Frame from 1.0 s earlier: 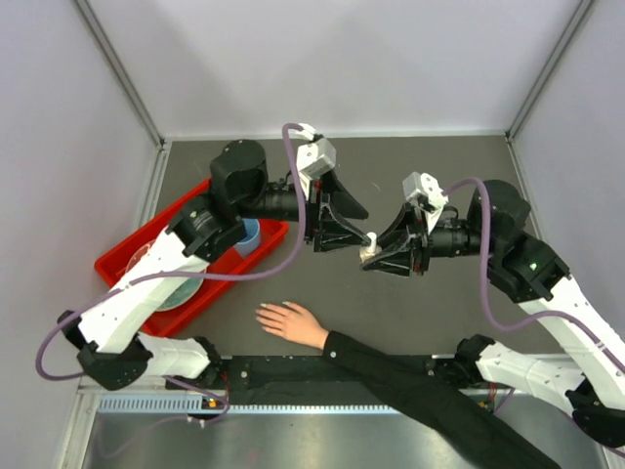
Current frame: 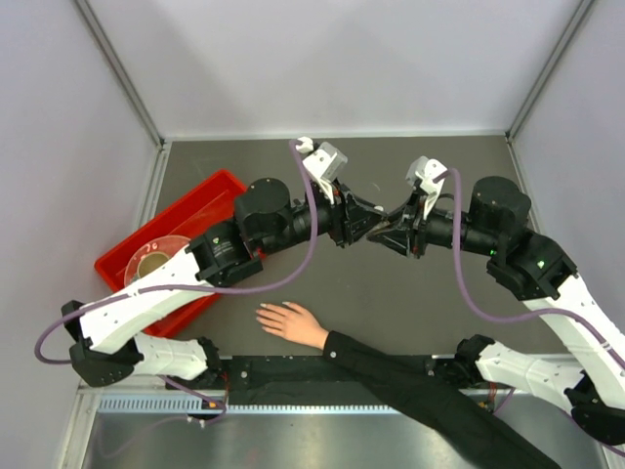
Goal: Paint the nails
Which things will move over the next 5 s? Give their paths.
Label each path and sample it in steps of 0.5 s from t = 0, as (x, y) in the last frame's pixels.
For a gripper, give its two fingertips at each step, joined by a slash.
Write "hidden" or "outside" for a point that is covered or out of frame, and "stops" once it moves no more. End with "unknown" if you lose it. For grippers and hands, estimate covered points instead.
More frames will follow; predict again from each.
small nail polish bottle with white cap: (378, 221) (381, 239) (375, 259) (373, 237) (373, 233) (377, 251) (379, 265) (371, 244) (369, 238) (369, 239) (365, 235)
robot's left gripper: (379, 208)/(385, 213) (402, 262)/(402, 263) (382, 230)/(381, 252) (347, 205)/(357, 218) (374, 214)/(383, 225) (396, 265)/(396, 266) (375, 240)/(380, 269) (353, 196)/(363, 206) (368, 217)/(378, 227) (369, 225)/(376, 232) (371, 228)/(374, 231)
robot's right gripper: (368, 233)/(371, 226) (376, 279)/(375, 270) (363, 272)/(362, 264) (362, 245)/(363, 238) (362, 242)/(364, 235) (373, 283)/(370, 274) (363, 274)/(361, 266) (362, 254)/(363, 247) (362, 251)/(364, 244) (361, 251)/(363, 244) (361, 253)/(365, 239)

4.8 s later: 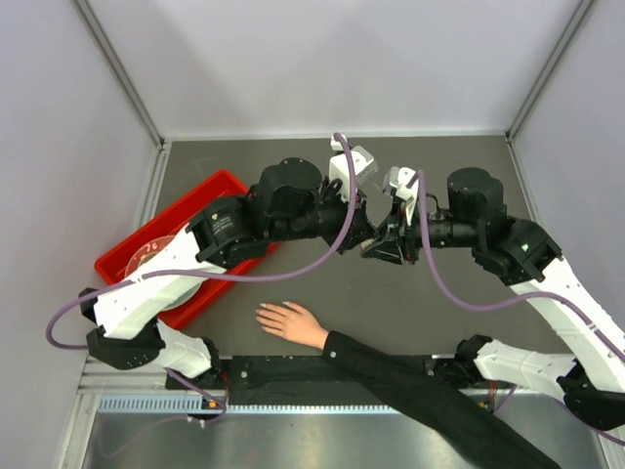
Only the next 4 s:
small nail polish bottle with white cap: (369, 239) (357, 227) hidden hidden hidden hidden hidden hidden (306, 186)
robot's left gripper: (372, 228)/(375, 231) (357, 211)/(360, 214) (317, 185)/(321, 186) (308, 177)/(311, 177) (302, 180)/(305, 179) (301, 179)/(303, 178) (291, 180)/(316, 177) (295, 111)/(327, 113) unknown
robot's right gripper: (362, 251)/(363, 244) (366, 254)/(383, 220) (397, 251)/(429, 230) (403, 256)/(436, 238) (404, 257)/(436, 238) (403, 258)/(435, 239) (402, 260)/(433, 241) (431, 238)/(469, 228) unknown

